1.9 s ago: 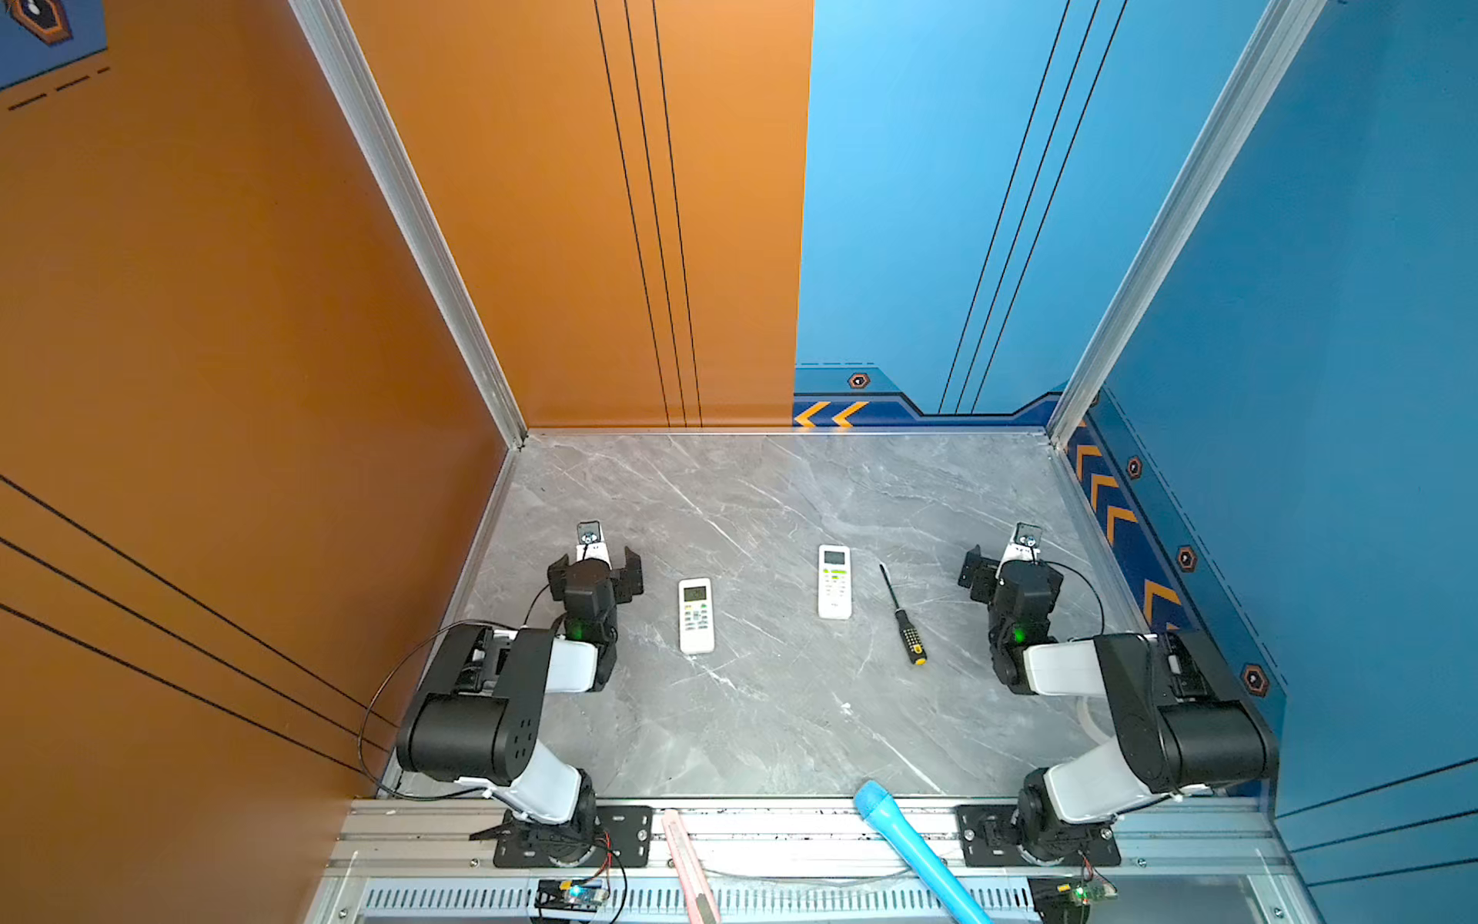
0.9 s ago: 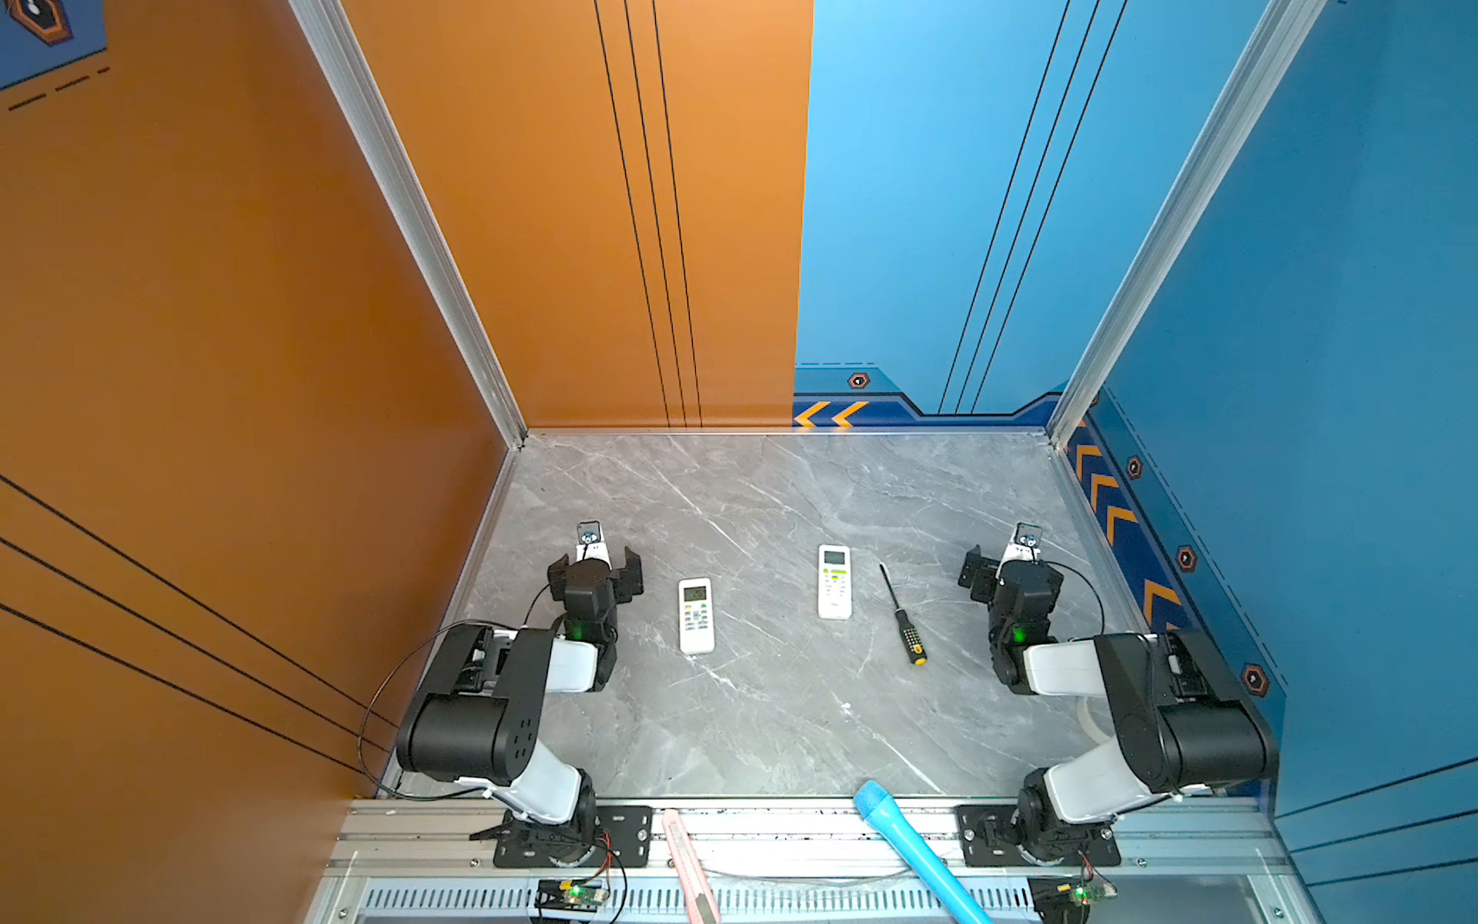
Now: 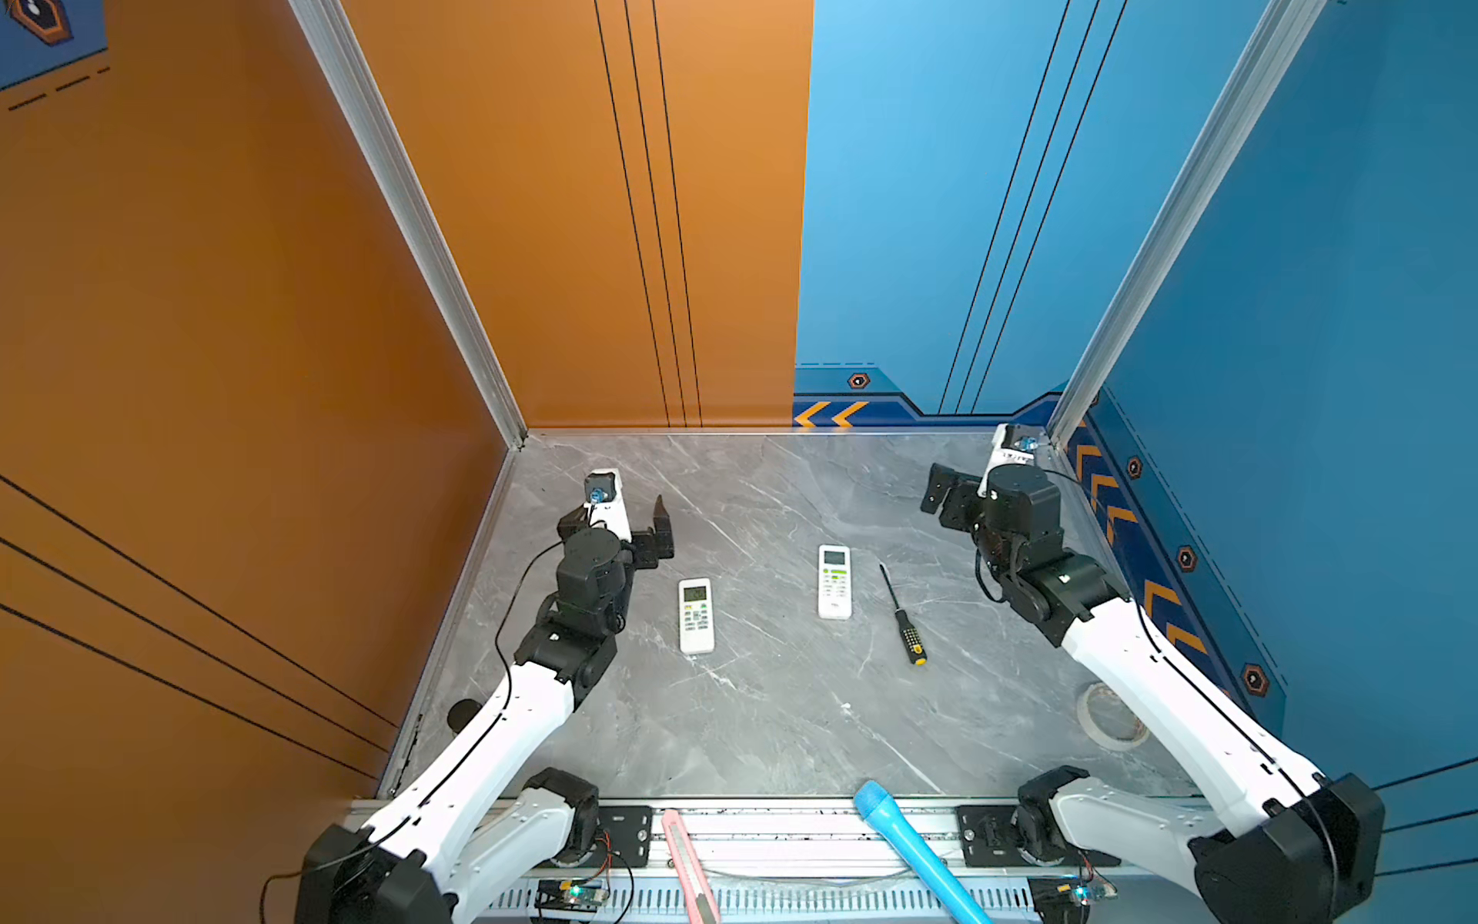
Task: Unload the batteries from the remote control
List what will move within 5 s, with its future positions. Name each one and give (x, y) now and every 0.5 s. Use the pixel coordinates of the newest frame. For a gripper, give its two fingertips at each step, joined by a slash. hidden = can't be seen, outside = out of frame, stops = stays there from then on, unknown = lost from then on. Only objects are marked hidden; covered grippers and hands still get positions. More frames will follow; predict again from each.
white remote control: (834, 582) (834, 582) (834, 582) (834, 582) hidden hidden (813, 541) (800, 552) (790, 554) (792, 541) (771, 531)
robot's left gripper: (594, 502)/(659, 500) (688, 563)/(744, 557) (713, 569)/(763, 552) (716, 564)/(763, 543) (716, 563)/(763, 542) (723, 553)/(766, 527) (756, 549)/(791, 511) (785, 557)/(803, 535) (788, 548)/(793, 542) (791, 539)/(795, 535) (760, 522)/(763, 518)
robot's right gripper: (934, 469)/(998, 484) (809, 567)/(867, 569) (818, 600)/(866, 603) (813, 599)/(856, 601) (815, 601)/(845, 601) (819, 601)/(827, 600) (823, 584)/(832, 581) (809, 592)/(817, 587) (790, 605)/(837, 575) (787, 571)/(827, 558) (807, 546)/(846, 556)

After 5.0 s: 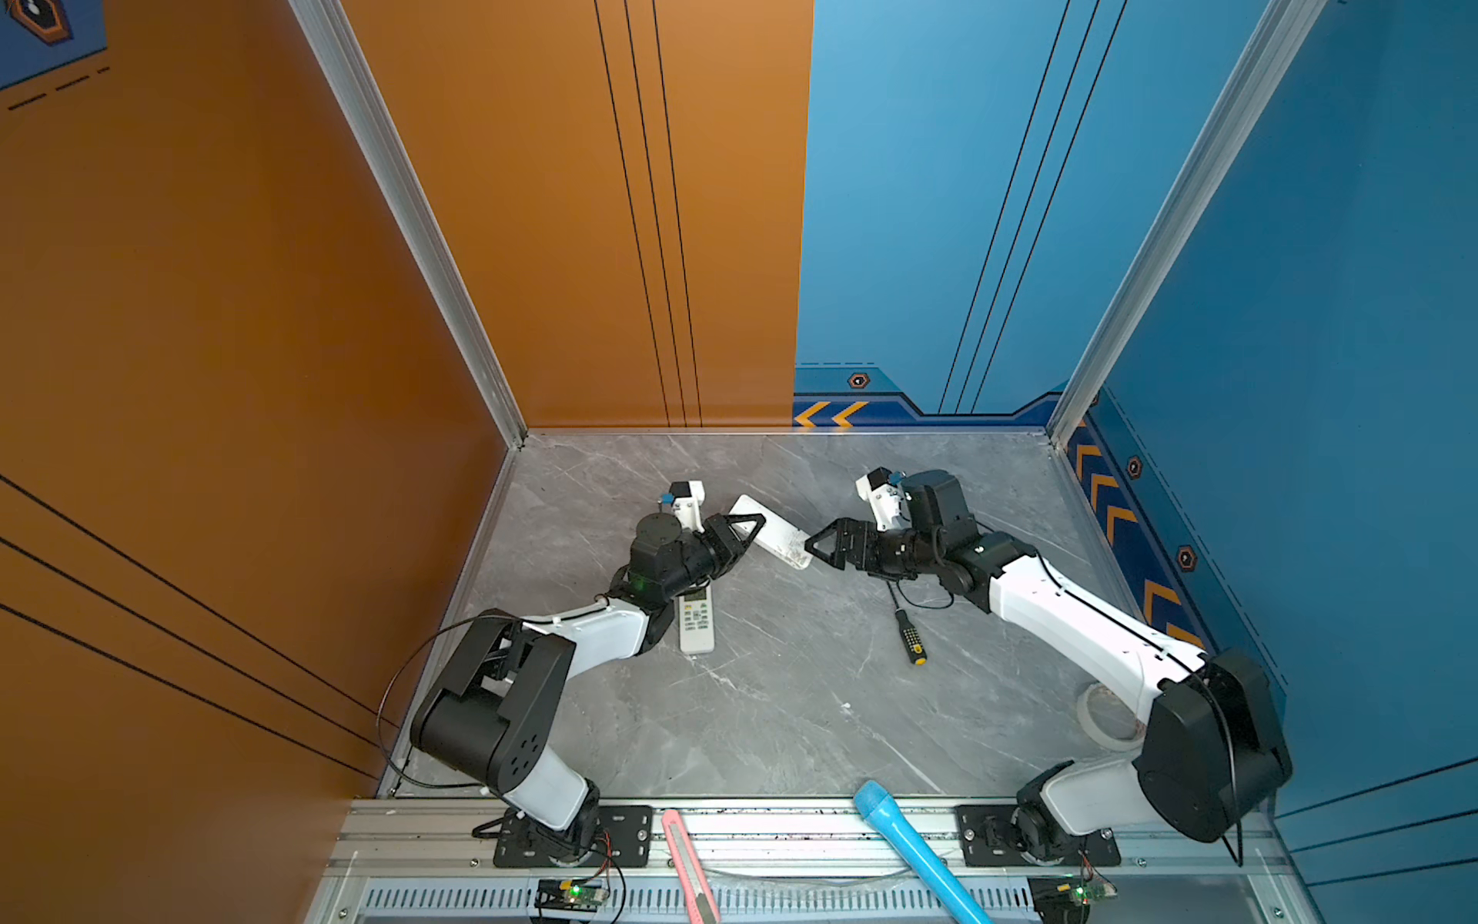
white remote control: (771, 531) (768, 529) (765, 526) (763, 525) (766, 533) (750, 541) (737, 547) (737, 552) (767, 575) (782, 577) (785, 576)
small white battery cover: (797, 552) (794, 549) (792, 545) (790, 544) (795, 550) (822, 540) (843, 575) (845, 608) stops
robot's left gripper: (760, 522)/(763, 518) (758, 512)/(760, 508) (754, 515)/(756, 511) (752, 518)/(755, 515) (759, 526)/(763, 523) (748, 532)/(753, 529) (721, 539)/(726, 537) (729, 541)/(733, 539) (758, 564)/(762, 561) (779, 568)/(783, 565) (777, 568)/(781, 565)
robot's right gripper: (807, 546)/(845, 556) (791, 527)/(810, 547) (794, 531)/(807, 545) (794, 540)/(801, 548) (792, 539)/(796, 543) (806, 538)/(808, 540) (852, 593)/(855, 595) (837, 597)/(867, 608) (808, 555)/(853, 556) (774, 595)/(808, 577) (777, 599)/(802, 581)

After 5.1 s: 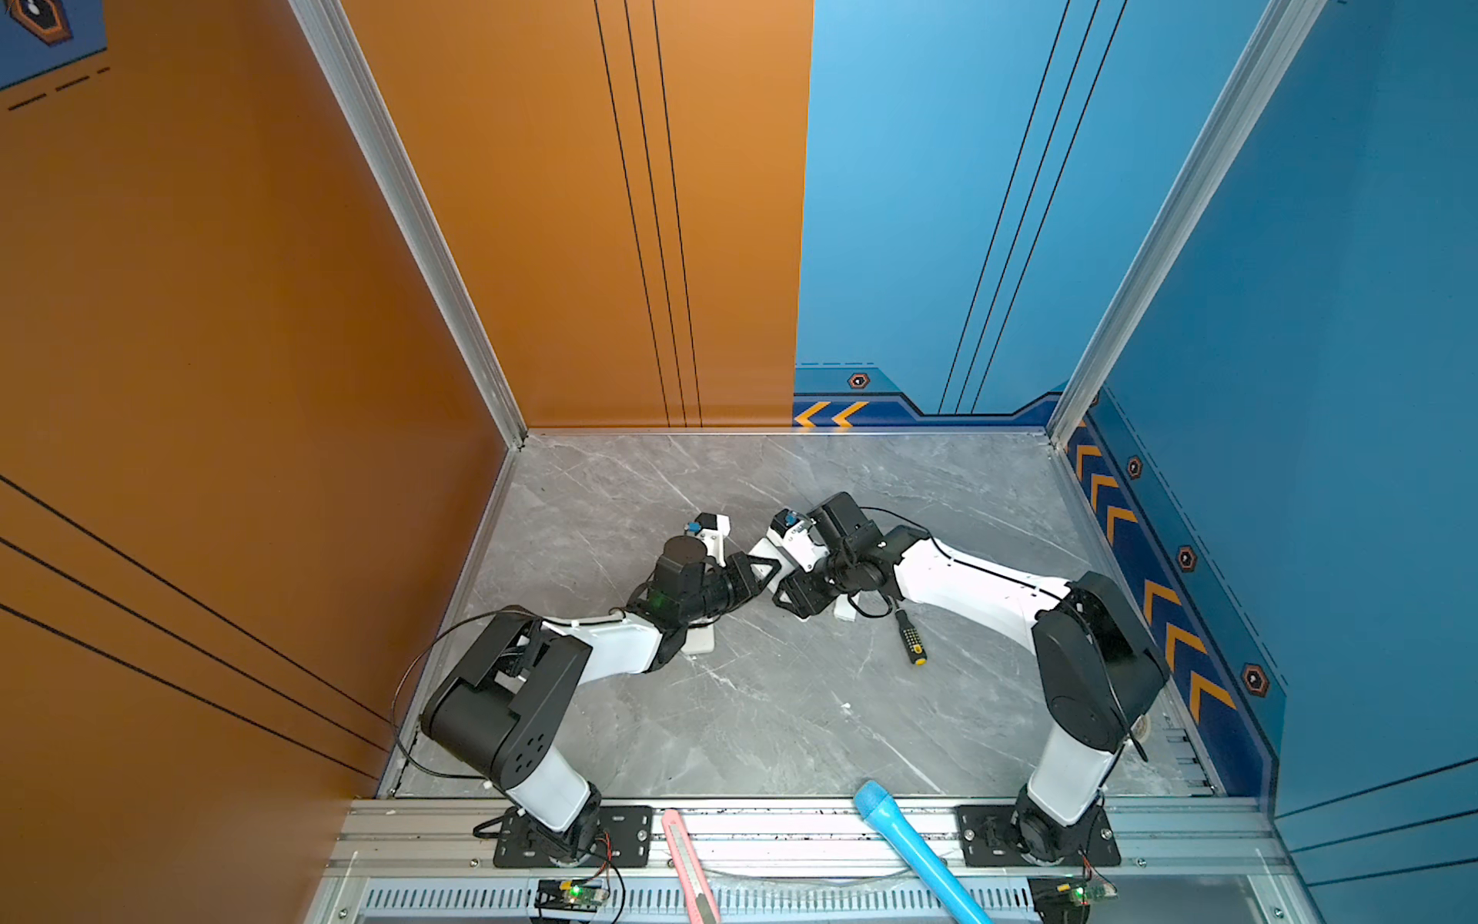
white remote control: (785, 575) (785, 575) (784, 623) (792, 668) stops
black and yellow screwdriver: (903, 617) (903, 617) (903, 617) (903, 617) (903, 617) (906, 615) (908, 613) (888, 560) (884, 556) (883, 569) (881, 570)
robot's left gripper: (776, 568)/(780, 565) (745, 575)/(764, 552) (656, 568)/(694, 539) (660, 601)/(709, 582) (699, 564)/(748, 549) (768, 561)/(814, 545) (776, 561)/(819, 542) (811, 531)/(835, 501) (831, 525)/(846, 494) (852, 535)/(855, 529) (843, 542)/(843, 541)
robot's right gripper: (777, 600)/(800, 581) (781, 604)/(803, 583) (786, 661)/(792, 628) (808, 682)/(803, 629) (899, 551)/(958, 544) (902, 627)/(945, 630) (905, 638)/(918, 636) (892, 582)/(905, 576) (894, 596)/(906, 589) (890, 607)/(902, 598) (878, 585)/(927, 563)

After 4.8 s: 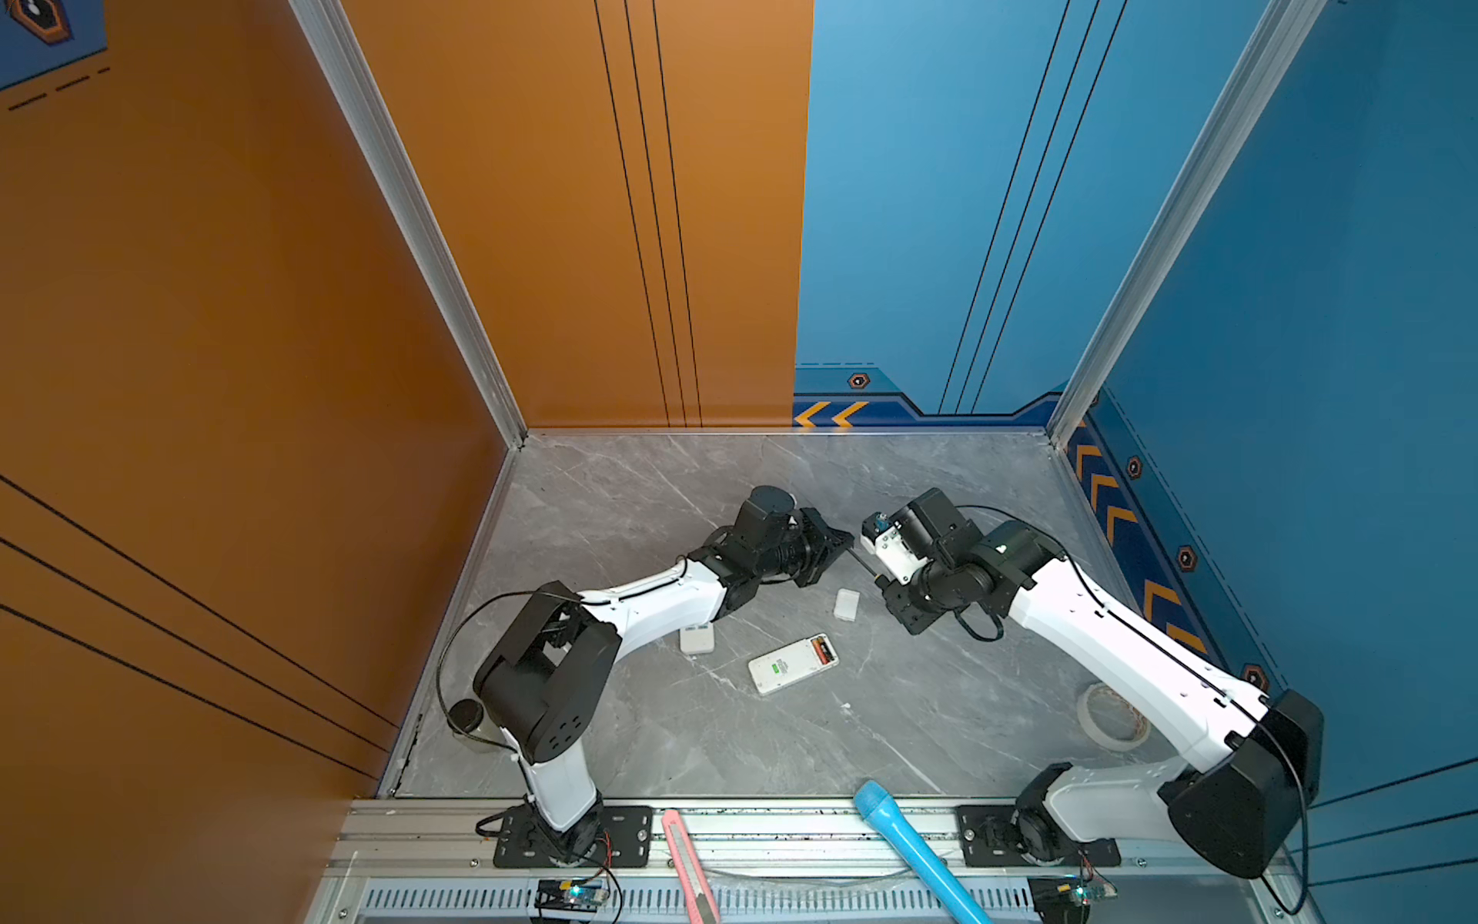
black and yellow screwdriver: (882, 577) (878, 556) (875, 539) (875, 541) (873, 544) (887, 567) (904, 594) (914, 628) (894, 663) (879, 670) (873, 670)
robot's left gripper: (853, 539)/(854, 538) (827, 536)/(826, 535) (830, 523)/(830, 521) (828, 523)/(827, 522) (826, 525)/(825, 523) (822, 537)/(809, 502) (726, 522)/(752, 479) (749, 649)/(786, 669) (749, 663)/(778, 691) stops
robot's right gripper: (890, 608)/(907, 595) (874, 509)/(924, 499) (861, 537)/(905, 527) (857, 555)/(889, 545) (864, 554)/(879, 550) (865, 559)/(877, 555) (917, 592)/(932, 588) (908, 641)/(924, 638) (884, 678)/(900, 676) (868, 681)/(884, 680) (865, 682)/(881, 681)

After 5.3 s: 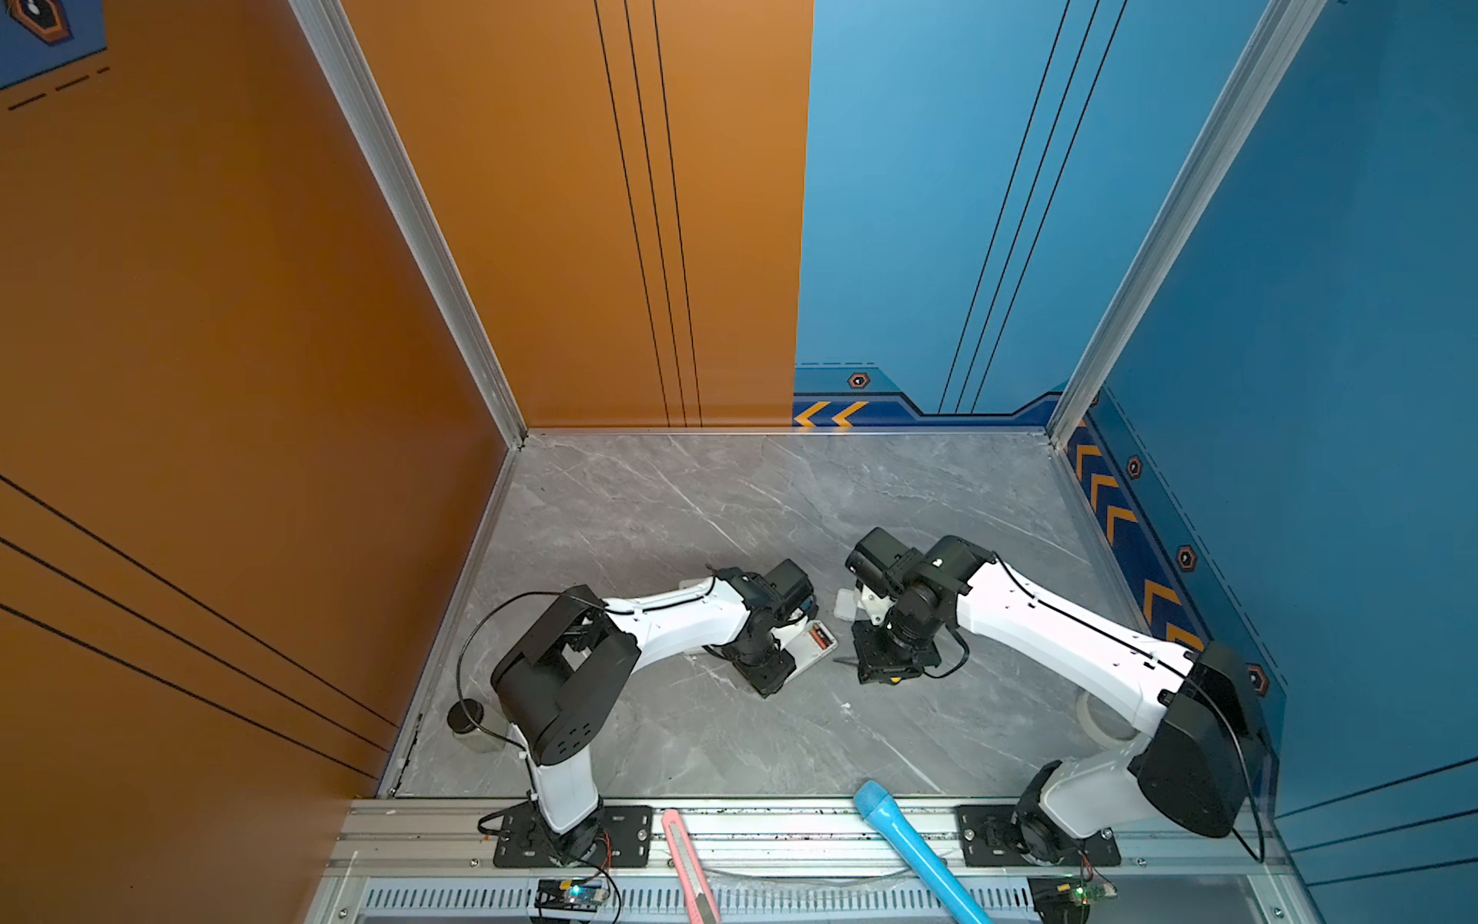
black and yellow screwdriver: (871, 670) (866, 640) (862, 641) (858, 640) (857, 640) (857, 640) (857, 640) (857, 640) (858, 649) (860, 661) (863, 672)
robot's right gripper: (862, 679)/(878, 678) (862, 651)/(877, 646) (861, 650)/(875, 642) (860, 654)/(875, 645) (859, 650)/(873, 642) (858, 651)/(872, 642) (858, 651)/(872, 643) (860, 652)/(874, 643) (862, 665)/(876, 657) (867, 689)/(882, 682) (869, 706)/(883, 699)

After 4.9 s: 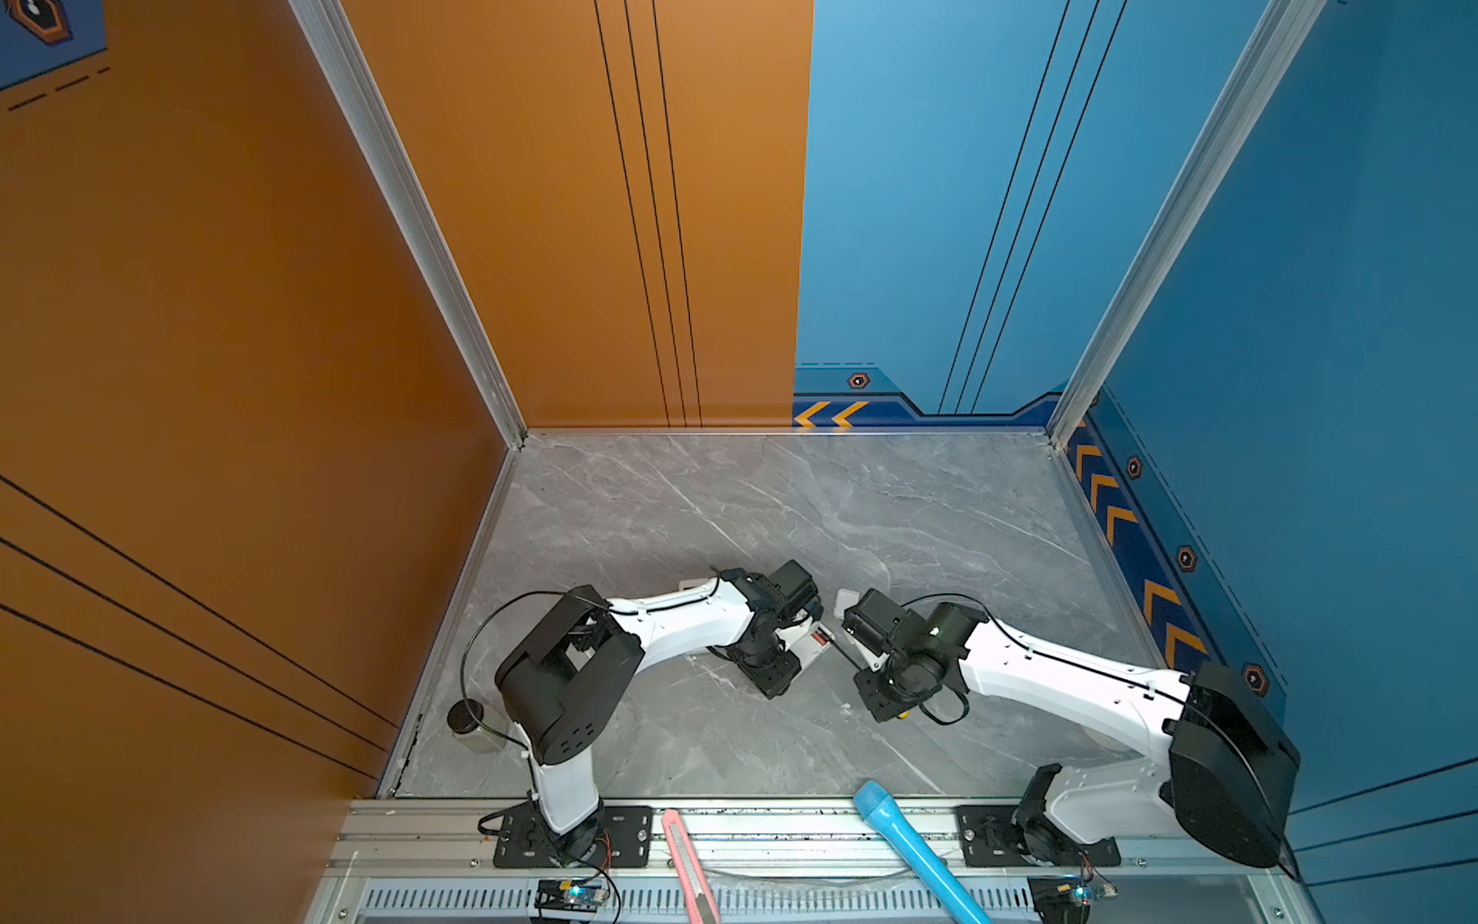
black and yellow screwdriver: (864, 672) (861, 672) (859, 669) (859, 663) (857, 654) (852, 621) (870, 638) (873, 654) stops
robot's right gripper: (869, 704)/(883, 696) (864, 705)/(878, 698) (861, 700)/(875, 695) (858, 696)/(871, 692) (852, 682)/(865, 679) (847, 650)/(860, 648) (868, 669)/(882, 667) (870, 684)/(885, 682) (876, 690)/(892, 688) (876, 688)/(892, 685) (878, 678)/(894, 675)

